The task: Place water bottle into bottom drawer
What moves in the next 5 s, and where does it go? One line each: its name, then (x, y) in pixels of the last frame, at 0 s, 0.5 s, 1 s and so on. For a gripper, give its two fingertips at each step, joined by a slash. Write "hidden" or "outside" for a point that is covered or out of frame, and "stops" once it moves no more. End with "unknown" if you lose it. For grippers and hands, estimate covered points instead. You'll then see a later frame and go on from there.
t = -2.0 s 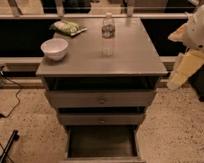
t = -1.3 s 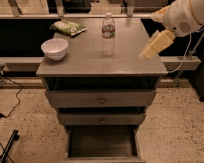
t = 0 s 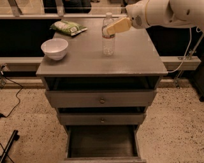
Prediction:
clear water bottle: (108, 35) (108, 35) (108, 35) (108, 35) (110, 32) (117, 28) (129, 43) (140, 64) (149, 80) (147, 84) (142, 100)
robot gripper with yellow fingers: (104, 32)/(125, 9) (98, 33)/(117, 13) (96, 34)/(112, 17) (95, 32)/(105, 20) (99, 27)/(106, 18) (108, 25)/(115, 15) (121, 43)/(124, 30) (131, 65)/(132, 52) (141, 82)/(140, 68) (139, 86)/(138, 73) (136, 101)/(135, 89)

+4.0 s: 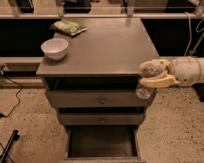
clear water bottle: (149, 80) (147, 84) (142, 100) (137, 117) (132, 127) (128, 135) (124, 140) (123, 142) (122, 139) (122, 136) (120, 136)
robot gripper with yellow fingers: (141, 82)/(140, 68) (139, 86)/(138, 73) (136, 101)/(135, 89) (131, 118)/(132, 106) (127, 127)/(127, 116) (122, 135)/(123, 124) (119, 140)/(120, 130) (117, 142)/(119, 132) (117, 139)/(120, 130) (116, 137)/(119, 129) (114, 138)/(118, 130)

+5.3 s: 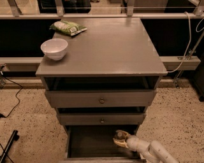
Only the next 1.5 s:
robot gripper with yellow fingers: (113, 139)/(116, 131) (113, 142)/(116, 134) (113, 142)/(116, 135) (111, 145)/(117, 132)

